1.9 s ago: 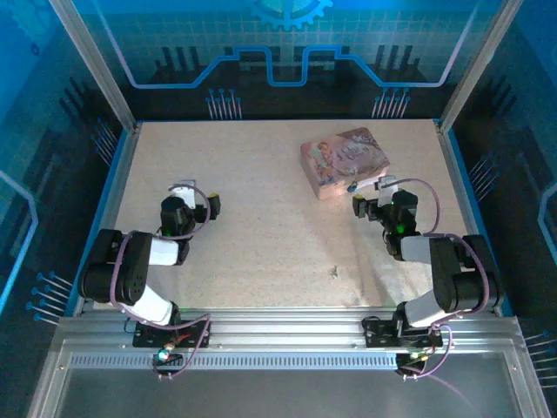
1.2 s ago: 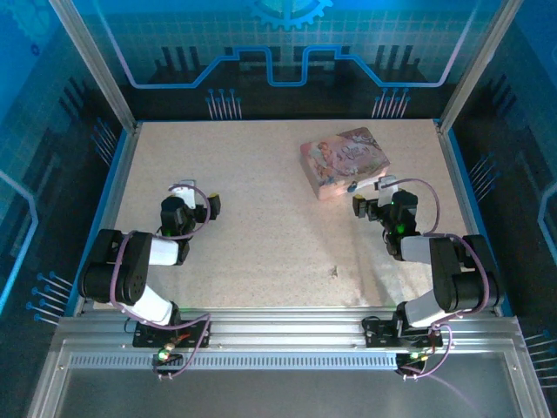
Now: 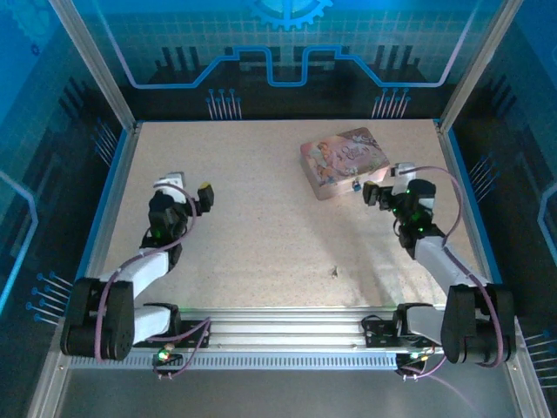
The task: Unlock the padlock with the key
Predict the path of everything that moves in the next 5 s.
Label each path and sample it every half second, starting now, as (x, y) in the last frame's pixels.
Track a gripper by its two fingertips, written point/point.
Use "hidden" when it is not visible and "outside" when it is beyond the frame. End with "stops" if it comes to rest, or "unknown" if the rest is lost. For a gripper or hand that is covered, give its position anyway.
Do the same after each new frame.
pink illustrated tin box: (345, 163) (345, 163) (345, 163) (343, 163) (338, 165) (325, 172) (297, 189) (286, 195) stops
small blue padlock: (356, 185) (354, 186) (356, 185) (353, 186) (344, 188) (330, 197) (306, 215) (295, 222) (290, 223) stops
robot's left gripper: (175, 186)/(205, 184) (211, 192)/(234, 183) (266, 179)/(287, 171) (295, 178)/(315, 170) (302, 178)/(320, 169) (293, 185)/(312, 177) (267, 205)/(287, 197) (244, 214)/(265, 204) (235, 211)/(256, 203) (257, 244)/(278, 240) (275, 253)/(296, 249)
robot's right gripper: (370, 183)/(400, 181) (377, 167)/(403, 174) (375, 151)/(396, 159) (369, 150)/(386, 157) (360, 157)/(374, 161) (347, 167)/(363, 170) (323, 188)/(340, 188) (303, 198)/(321, 197) (321, 196)/(345, 195) (333, 250)/(354, 249) (334, 271)/(350, 272)

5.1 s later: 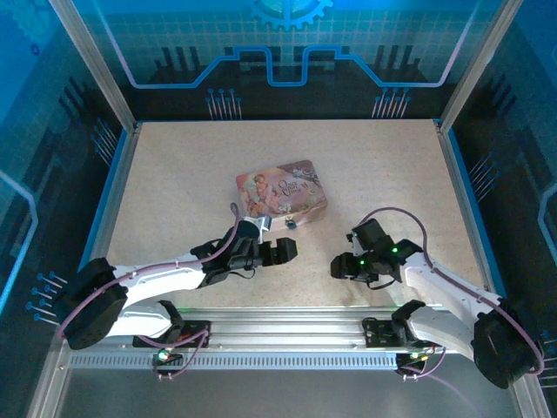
small metal key: hidden hidden hidden hidden (327, 276) hidden (316, 248) (292, 235) (286, 236) (282, 236) (281, 235)
robot's left gripper: (275, 252)/(296, 249) (275, 251)/(296, 248) (275, 251)/(296, 248) (275, 250)/(296, 246) (272, 250)/(293, 246) (267, 249)/(286, 240) (271, 249)/(283, 230) (284, 241)/(285, 220) (289, 238)/(285, 217) (286, 239)/(283, 218) (284, 239)/(281, 219)
robot's right gripper: (334, 272)/(348, 274) (332, 270)/(343, 273) (331, 275)/(340, 277) (332, 277)/(339, 278) (336, 277)/(336, 277) (331, 269)/(332, 269) (320, 250)/(320, 250) (294, 238)/(294, 238) (284, 237)/(285, 237) stops

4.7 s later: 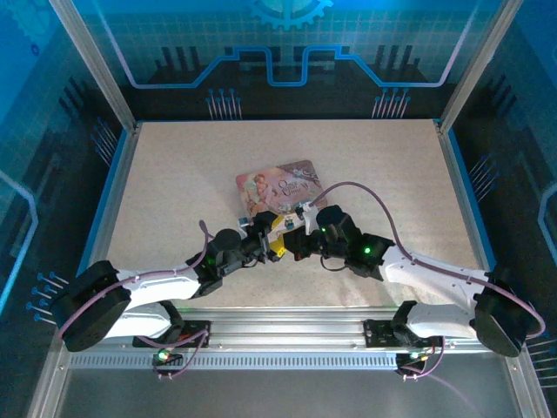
small metal key: (281, 235) (281, 235) (282, 235) (283, 235) (284, 235) (286, 233) (286, 227) (286, 221) stops
robot's left gripper: (286, 238)/(283, 218) (284, 237)/(280, 219) (282, 235)/(280, 222) (282, 233)/(280, 226) (281, 231)/(281, 229) (281, 231)/(281, 230) (275, 226)/(275, 226) (278, 212)/(279, 212) (285, 212)/(285, 212) stops
robot's right gripper: (282, 236)/(282, 236) (282, 236)/(282, 236) (284, 237)/(284, 237) (285, 237)/(285, 237) (287, 237)/(287, 237) (289, 238)/(289, 238) (296, 237)/(304, 234) (295, 233)/(301, 228) (289, 228)/(294, 225) (287, 227)/(289, 225) (289, 225)/(289, 225)

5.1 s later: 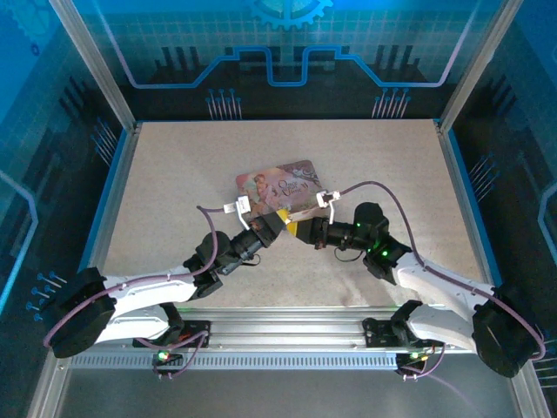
small blue padlock: hidden hidden (290, 224) (288, 224) (289, 224) (287, 225) (282, 227) (278, 229) (274, 231) stops
small metal key: (289, 219) (306, 227) (324, 234) (335, 241) (341, 244) (344, 244) (338, 241) (326, 237) (314, 233) (308, 223) (305, 214)
robot's left gripper: (286, 211)/(286, 211) (279, 213)/(285, 212) (273, 201)/(289, 198) (306, 193)/(327, 193) (317, 195)/(338, 197) (316, 201)/(336, 205) (310, 220)/(330, 225) (301, 221)/(323, 227) (259, 227)/(279, 232) (248, 237)/(266, 240) (254, 238)/(270, 241)
robot's right gripper: (289, 225)/(290, 225) (296, 226)/(296, 226) (323, 236)/(324, 235) (338, 247)/(339, 246) (343, 250)/(344, 250) (347, 249)/(348, 249) (348, 251)/(348, 251) (340, 252)/(341, 252) (321, 247)/(322, 247) (304, 225)/(305, 225) (305, 219)/(305, 219)

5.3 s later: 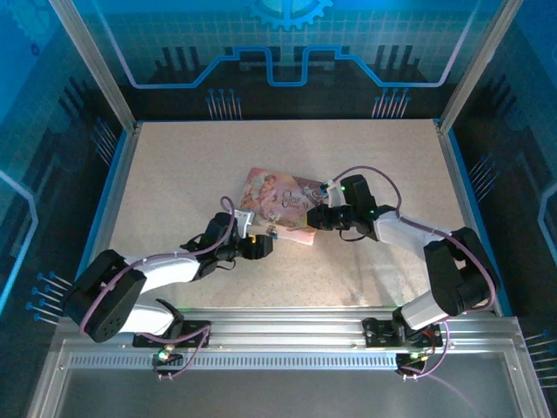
small metal key: (305, 214) (305, 215) (305, 215) (306, 215) (307, 215) (309, 216) (315, 223) (303, 243) (296, 244) (292, 240) (290, 239)
robot's left gripper: (256, 239)/(272, 242) (261, 238)/(274, 240) (265, 235)/(278, 237) (273, 236)/(283, 237) (277, 236)/(285, 236) (278, 236)/(284, 236) (278, 236)/(282, 235) (279, 235)/(283, 233) stops
robot's right gripper: (305, 220)/(305, 220) (305, 220)/(306, 220) (306, 221)/(306, 221) (306, 221)/(306, 221) (306, 221)/(306, 221) (309, 219)/(309, 219) (319, 227)/(319, 227) (306, 247)/(307, 247) (300, 249)/(300, 249) (295, 244)/(295, 244) (294, 242)/(294, 242)

